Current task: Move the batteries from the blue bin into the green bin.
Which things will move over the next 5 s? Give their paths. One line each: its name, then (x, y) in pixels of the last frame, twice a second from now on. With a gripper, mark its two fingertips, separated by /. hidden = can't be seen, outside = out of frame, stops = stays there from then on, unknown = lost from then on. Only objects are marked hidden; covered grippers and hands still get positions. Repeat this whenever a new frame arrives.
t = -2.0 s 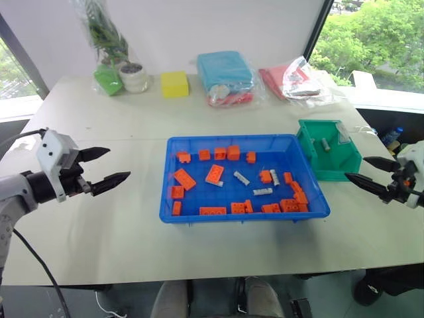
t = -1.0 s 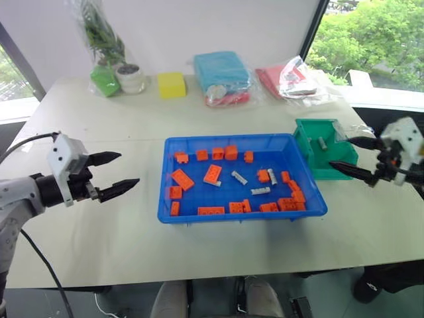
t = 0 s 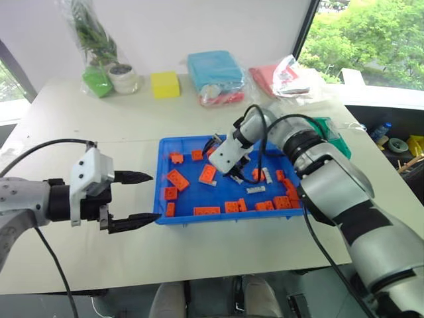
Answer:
grey battery: (208, 182) (207, 182) hidden (206, 182) (206, 183) (205, 182) (207, 182) (207, 182) (257, 136) hidden hidden
long orange toy brick: (208, 174) (207, 174) (204, 174) (191, 171) (178, 171) (181, 170) (185, 169) (185, 169) (190, 168) stops
left gripper: (154, 178)/(162, 215) (152, 166)/(164, 203) (155, 160)/(166, 197) (157, 157)/(167, 193) (157, 157)/(168, 193) (162, 161)/(171, 197) (159, 164)/(168, 195) (162, 168)/(171, 197) (164, 167)/(174, 195) (168, 165)/(178, 194) (172, 163)/(183, 193)
right gripper: (201, 154)/(223, 176) (192, 160)/(213, 182) (198, 170)/(212, 182) (193, 167)/(205, 179) (185, 164)/(198, 179) (208, 170)/(209, 184) (210, 170)/(204, 182) (211, 180)/(208, 185) (260, 136)/(256, 141) (271, 139)/(261, 148) (264, 152)/(248, 166)

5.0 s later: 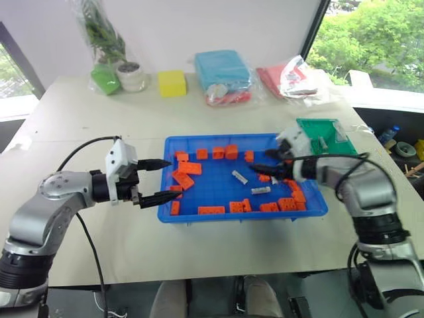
grey battery: (240, 177) (239, 177) (297, 131) hidden hidden hidden hidden hidden hidden hidden hidden
grey battery: (261, 190) (260, 190) (264, 191) (264, 191) (264, 191) (264, 191) (281, 144) (333, 144) hidden hidden hidden
grey battery: (272, 176) hidden (276, 177) (276, 177) (276, 177) hidden (282, 177) (278, 174) stops
small orange toy brick: (264, 176) (263, 176) (270, 178) (270, 178) (270, 178) (270, 178) (273, 178) (268, 176) stops
left gripper: (172, 163)/(183, 193) (170, 163)/(182, 192) (172, 159)/(182, 187) (174, 158)/(184, 187) (177, 156)/(186, 186) (172, 156)/(184, 185) (174, 154)/(185, 184) (177, 154)/(188, 183) (177, 157)/(187, 186) (176, 152)/(186, 182) (173, 150)/(185, 179)
right gripper: (264, 152)/(248, 166) (241, 170)/(234, 178) (295, 130)/(293, 133) (283, 152)/(283, 163) (270, 174)/(273, 194) (256, 187)/(262, 203) (279, 141)/(278, 147) (328, 142)/(320, 149) (307, 154)/(293, 166) (285, 166)/(275, 180) (278, 166)/(269, 178)

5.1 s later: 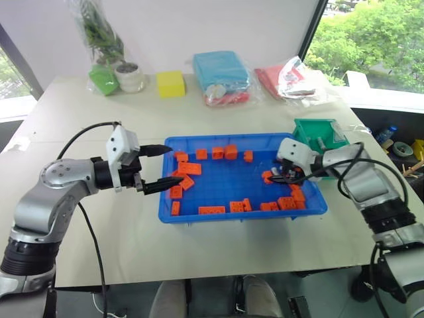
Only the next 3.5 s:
grey battery: (276, 174) (279, 174) (278, 174) (278, 174) (275, 175) (272, 173) (282, 162) (316, 161)
small orange toy brick: (268, 177) (268, 175) (267, 174) (268, 175) (264, 176) (260, 177) (257, 178) (255, 178)
left gripper: (173, 149)/(184, 178) (173, 149)/(185, 179) (181, 148)/(192, 178) (182, 147)/(193, 177) (181, 146)/(193, 176) (180, 145)/(193, 174) (180, 143)/(191, 172) (178, 142)/(188, 172)
right gripper: (276, 166)/(268, 178) (280, 155)/(272, 172) (290, 158)/(279, 174) (281, 165)/(274, 181) (275, 168)/(272, 180) (270, 169)/(270, 177) (283, 157)/(278, 162) (325, 131)/(307, 139)

